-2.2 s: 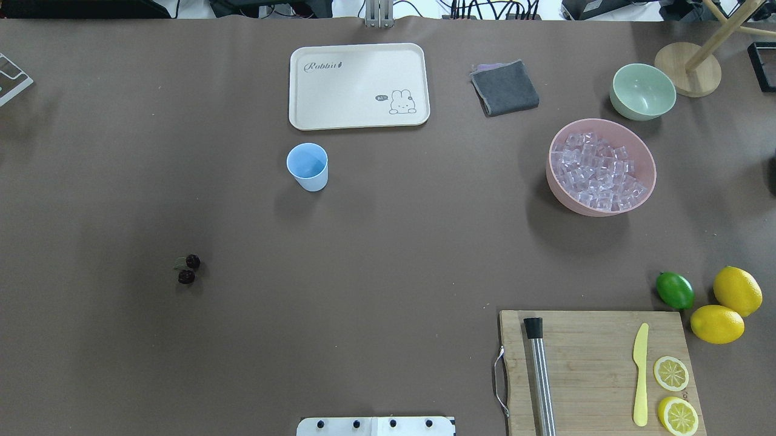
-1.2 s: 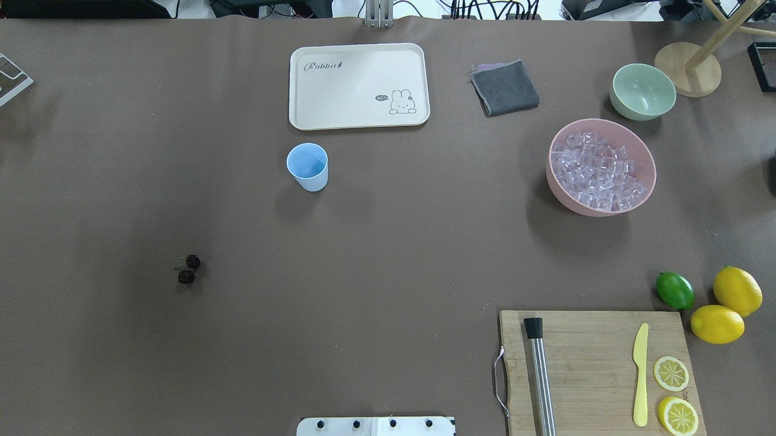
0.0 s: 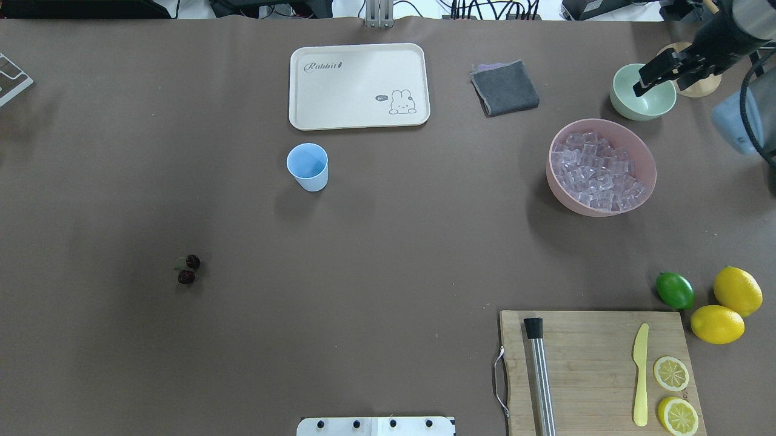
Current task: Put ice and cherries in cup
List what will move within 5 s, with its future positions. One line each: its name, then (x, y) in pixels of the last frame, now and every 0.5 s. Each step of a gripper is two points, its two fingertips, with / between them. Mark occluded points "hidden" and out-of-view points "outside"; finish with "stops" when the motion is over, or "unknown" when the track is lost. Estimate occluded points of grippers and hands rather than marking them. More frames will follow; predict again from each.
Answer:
clear ice cube: (581, 174) (581, 174) (581, 174) (581, 174) (580, 174) (580, 173) (582, 167) (584, 162) (566, 136) (451, 153) (338, 170)
robot's right gripper: (637, 92)/(678, 86) (577, 128)/(613, 118) (563, 154)/(598, 142) (565, 170)/(599, 158) (567, 174)/(597, 163) (572, 174)/(588, 168) (575, 170)/(584, 167) (576, 163)/(586, 160) (553, 131)/(563, 129) (428, 130)/(440, 129) (330, 162)/(343, 161)

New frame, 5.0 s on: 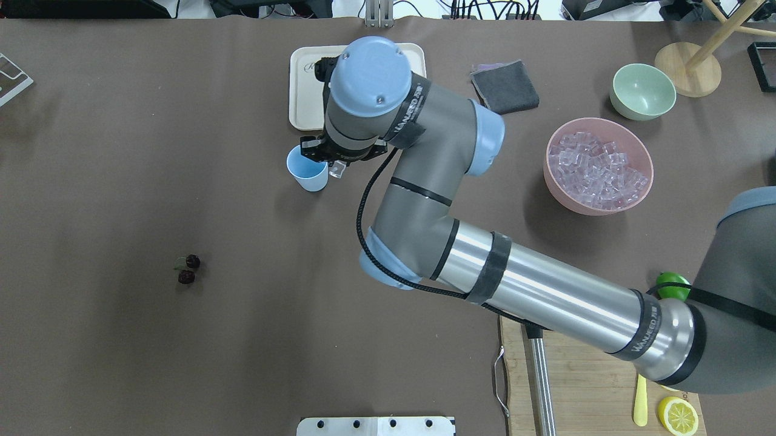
clear ice cube: (338, 170) (319, 171) (314, 168) (314, 166) (311, 168) stops
robot's right gripper: (332, 161)/(345, 160) (312, 161)/(325, 160) (311, 158)/(323, 157) (310, 155)/(322, 155) (311, 153)/(326, 152) (311, 144)/(332, 143) (420, 116)/(449, 112) (540, 121)/(568, 110) (557, 151)/(585, 136) (559, 166)/(587, 151) (564, 172)/(587, 158)

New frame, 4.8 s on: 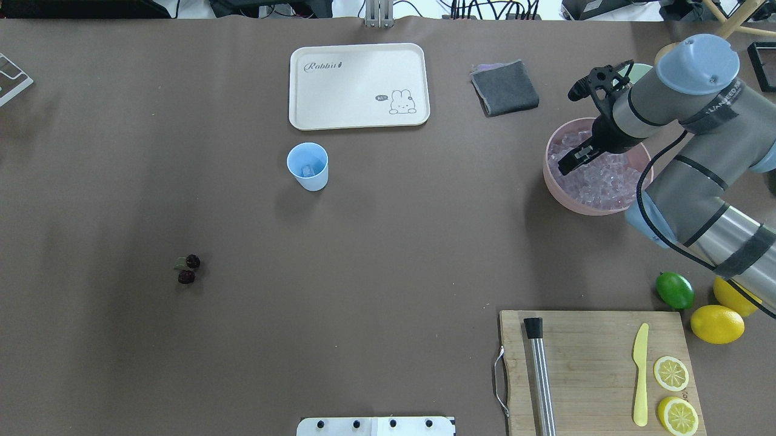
clear ice cube: (575, 171) (575, 171) (577, 172) (577, 166) (487, 130) (380, 131) hidden hidden hidden hidden (306, 168)
robot's right gripper: (561, 170)/(587, 155) (568, 173)/(585, 162) (572, 170)/(581, 164) (565, 155)/(573, 150) (470, 128)/(481, 125) (323, 142)/(335, 140) (307, 158)/(319, 155) (303, 160)/(315, 157) (301, 155)/(312, 152) (297, 150)/(321, 145) (369, 114)/(415, 102)

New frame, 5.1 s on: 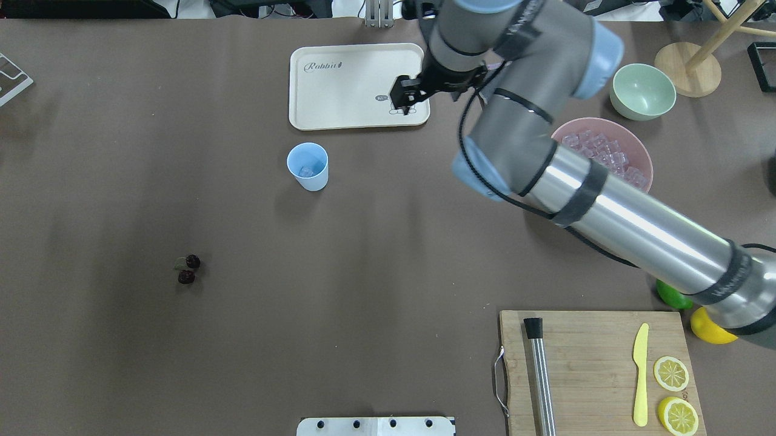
clear ice cube: hidden (588, 177) (588, 177) (588, 177) (589, 178) (590, 176) (590, 174) (586, 170) (542, 149) (415, 131) (310, 128)
robot's right gripper: (409, 110)/(454, 98) (565, 135)/(605, 117) (579, 167)/(618, 145) (579, 175)/(615, 153) (580, 177)/(616, 155) (579, 176)/(609, 157) (586, 172)/(598, 164) (583, 168)/(593, 162) (542, 144)/(553, 138) (394, 134)/(408, 130) (298, 130)/(311, 128)

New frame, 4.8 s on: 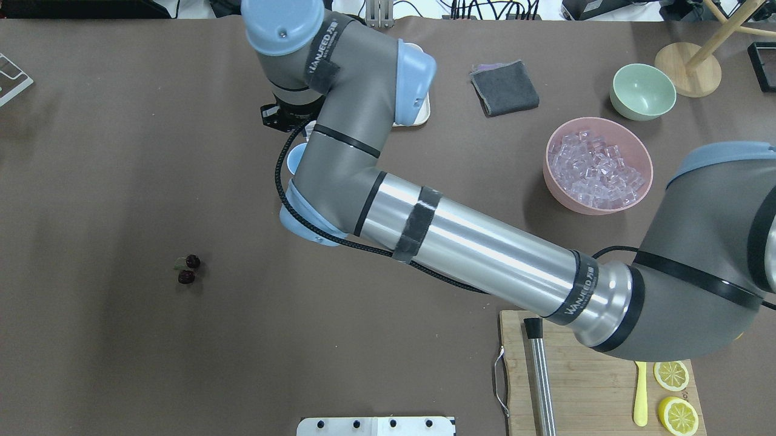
clear ice cube: (310, 128) hidden hidden hidden hidden (313, 167) stops
robot's left gripper: outside outside outside outside outside outside outside (42, 138)/(85, 142) (146, 168)/(187, 176) (172, 203)/(213, 213) (162, 233)/(204, 243)
robot's right gripper: (309, 131)/(323, 129) (297, 133)/(310, 131) (297, 138)/(309, 136) (302, 143)/(315, 140) (301, 146)/(316, 143) (291, 141)/(331, 133) (411, 109)/(456, 99) (635, 99)/(677, 89) outside outside outside

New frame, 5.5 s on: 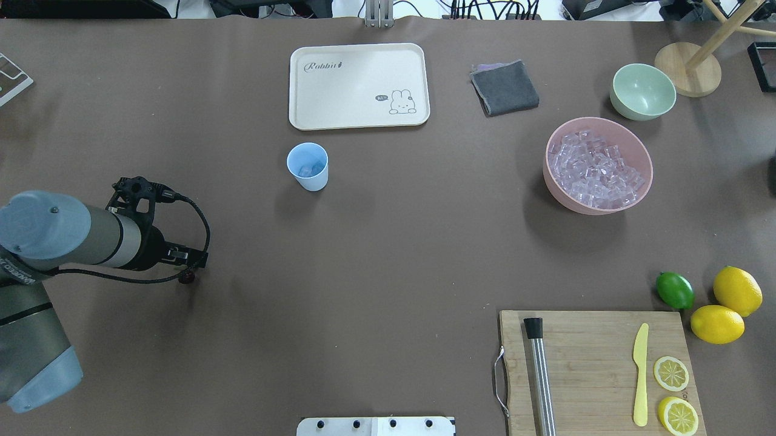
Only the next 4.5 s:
pair of dark cherries: (189, 269) (188, 268) (187, 267) (187, 265) (218, 246) (284, 190) (302, 141) (309, 135) (308, 139) (311, 156)
robot's left gripper: (166, 254)/(205, 262) (175, 259)/(200, 265) (182, 261)/(194, 263) (186, 260)/(193, 261) (218, 242)/(225, 244) (274, 180)/(282, 182) (298, 131)/(305, 131) (304, 126)/(311, 127) (300, 133)/(307, 134) (302, 144)/(309, 145)

